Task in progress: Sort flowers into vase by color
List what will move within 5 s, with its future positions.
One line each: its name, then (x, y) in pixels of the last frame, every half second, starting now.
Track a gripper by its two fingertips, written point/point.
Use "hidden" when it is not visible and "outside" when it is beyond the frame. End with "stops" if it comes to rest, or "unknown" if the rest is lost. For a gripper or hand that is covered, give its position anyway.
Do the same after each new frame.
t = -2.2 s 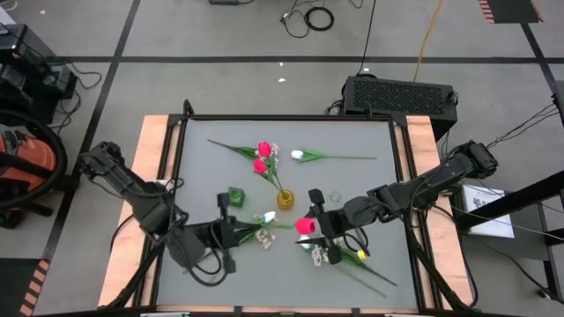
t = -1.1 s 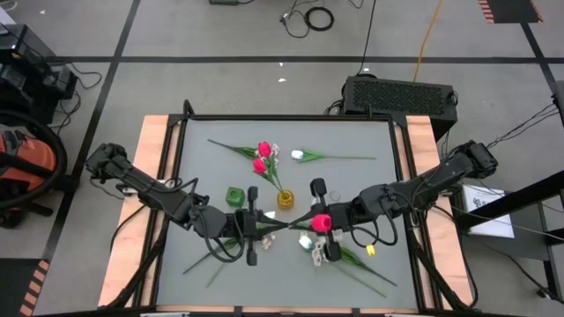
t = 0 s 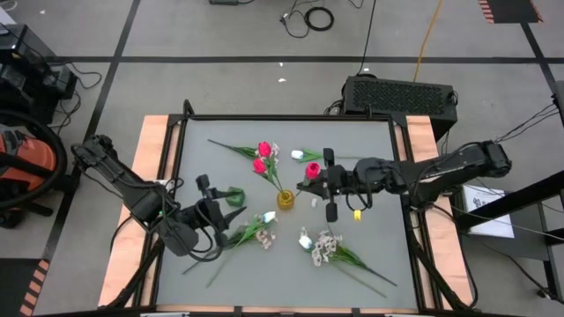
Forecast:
robot's left gripper: (242, 192)/(247, 206) (242, 193)/(247, 207) (244, 195)/(249, 209) (244, 195)/(249, 209) (241, 198)/(245, 212) (238, 218)/(240, 232) (232, 237)/(235, 249) (238, 234)/(242, 245) (238, 235)/(242, 246) (242, 242)/(242, 244) (239, 240)/(239, 240)
robot's right gripper: (297, 186)/(297, 186) (297, 177)/(297, 177) (296, 176)/(296, 175) (291, 180)/(291, 179) (301, 190)/(303, 179) (329, 204)/(329, 188) (354, 197)/(354, 182) (356, 199)/(358, 185) (345, 200)/(349, 186) (340, 202)/(345, 189) (341, 208)/(345, 194)

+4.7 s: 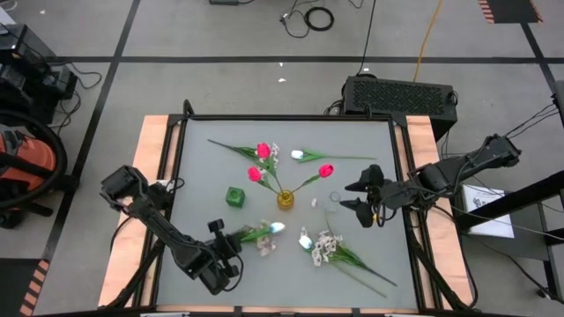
white tulip: (247, 240) (241, 240) (241, 244) (234, 254) (242, 263) (252, 265) (263, 263) (270, 263) (269, 261) (266, 254) (265, 256)
robot's left gripper: (241, 240)/(241, 241) (235, 243)/(235, 244) (234, 246)/(234, 247) (233, 251)/(232, 252) (245, 256)/(245, 257) (257, 263)/(257, 264) (267, 261)/(267, 262) (270, 262)/(269, 263) (267, 253)/(266, 266) (273, 240)/(274, 262) (272, 242)/(274, 260)
robot's right gripper: (340, 203)/(345, 190) (340, 210)/(343, 196) (339, 221)/(337, 202) (337, 251)/(330, 226) (288, 276)/(284, 251) (266, 276)/(265, 253) (263, 270)/(261, 246) (261, 260)/(261, 251) (268, 256)/(268, 256) (269, 249)/(269, 249) (269, 245)/(269, 245)

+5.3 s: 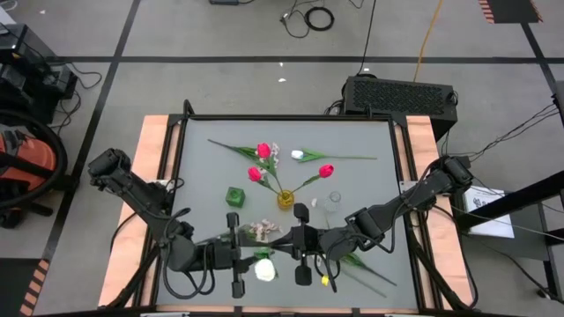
white tulip: (265, 262) (237, 238) (207, 204) (200, 183) (202, 174) (202, 158) (209, 160) (215, 163) (225, 178) (236, 194) (244, 206)
robot's left gripper: (273, 247)/(274, 254) (249, 238)/(249, 239) (213, 199)/(213, 200) (206, 183)/(206, 183) (211, 180)/(211, 180) (209, 163)/(209, 163) (214, 161)/(215, 161) (218, 165)/(220, 166) (224, 172)/(229, 180) (221, 191)/(222, 201) (213, 200)/(211, 210)
robot's right gripper: (269, 245)/(269, 244) (274, 249)/(274, 241) (302, 268)/(300, 255) (310, 271)/(308, 259) (312, 269)/(310, 257) (312, 269)/(310, 257) (312, 269)/(310, 257) (312, 269)/(310, 257) (312, 269)/(310, 257) (316, 273)/(314, 261) (322, 275)/(320, 263)

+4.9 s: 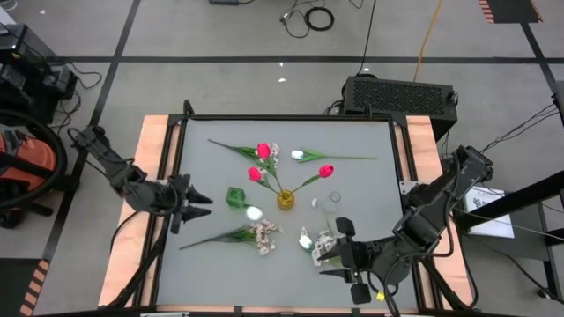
white tulip: (336, 265) (336, 265) (336, 265) (336, 265) (336, 265) (331, 266) (312, 273) (292, 280) (279, 251) (276, 245) (272, 241)
robot's left gripper: (213, 202)/(212, 212) (213, 200)/(210, 212) (215, 201)/(212, 213) (215, 201)/(212, 213) (215, 201)/(212, 213) (215, 201)/(212, 213) (215, 201)/(212, 213) (214, 200)/(211, 213) (225, 214)/(221, 229) (251, 234)/(248, 250) (272, 240)/(270, 257)
robot's right gripper: (321, 273)/(319, 261) (333, 287)/(331, 275) (344, 298)/(346, 289) (340, 284)/(342, 272) (342, 277)/(345, 267) (343, 272)/(343, 271) (322, 277)/(322, 276) (294, 281)/(294, 281) (283, 255)/(283, 255) (282, 254)/(282, 254) (280, 250)/(280, 250)

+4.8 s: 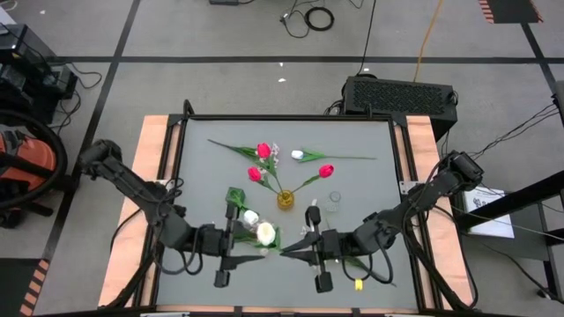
white tulip: (274, 243) (269, 239) (268, 238) (267, 244) (211, 237) (196, 215) (188, 190) (194, 170) (200, 163) (204, 160) (207, 166)
robot's left gripper: (267, 240)/(265, 257) (276, 237)/(274, 254) (279, 245)/(277, 254) (278, 250)/(278, 251) (229, 245)/(228, 245) (184, 228)/(184, 228) (202, 194)/(202, 194) (207, 176)/(207, 176) (211, 170)/(211, 170) (215, 167)/(216, 169) (217, 170)/(218, 172)
robot's right gripper: (281, 253)/(281, 253) (278, 247)/(278, 247) (277, 246)/(277, 246) (277, 245)/(277, 245) (294, 259)/(292, 248) (304, 267)/(301, 254) stops

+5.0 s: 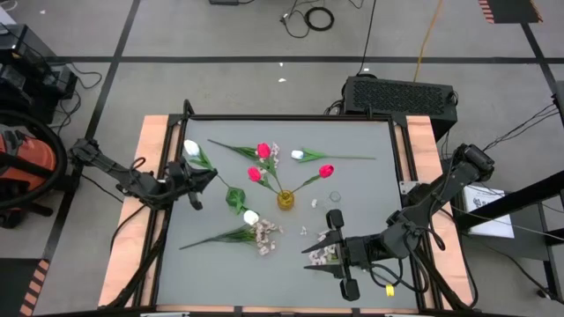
red tulip: (311, 180) (311, 180) (313, 177) (315, 177) (323, 183) stops
red tulip: (271, 167) (271, 167) (270, 167) (275, 168) (306, 170) (320, 170) stops
red tulip: (264, 182) (264, 182) (263, 182) (270, 182) (310, 180) (325, 179) stops
white tulip: (207, 166) (205, 164) (204, 166) (204, 168) (204, 168) (204, 168) (213, 162) (217, 159) stops
robot's left gripper: (217, 170)/(218, 172) (217, 171)/(221, 181) (213, 183)/(215, 195) (212, 197)/(211, 210) (212, 192)/(213, 204) (215, 189)/(214, 202) (223, 171)/(225, 189) (273, 201)/(275, 220) (299, 209)/(302, 226) (305, 191)/(309, 206) (272, 183)/(278, 199)
robot's right gripper: (304, 266)/(302, 253) (311, 247)/(310, 234) (327, 179)/(329, 168) (323, 162)/(325, 154) (322, 157)/(323, 150) (332, 161)/(332, 152) (337, 165)/(339, 157) (338, 168)/(340, 159) (338, 168)/(340, 159) (338, 167)/(340, 159) (326, 175)/(327, 167)

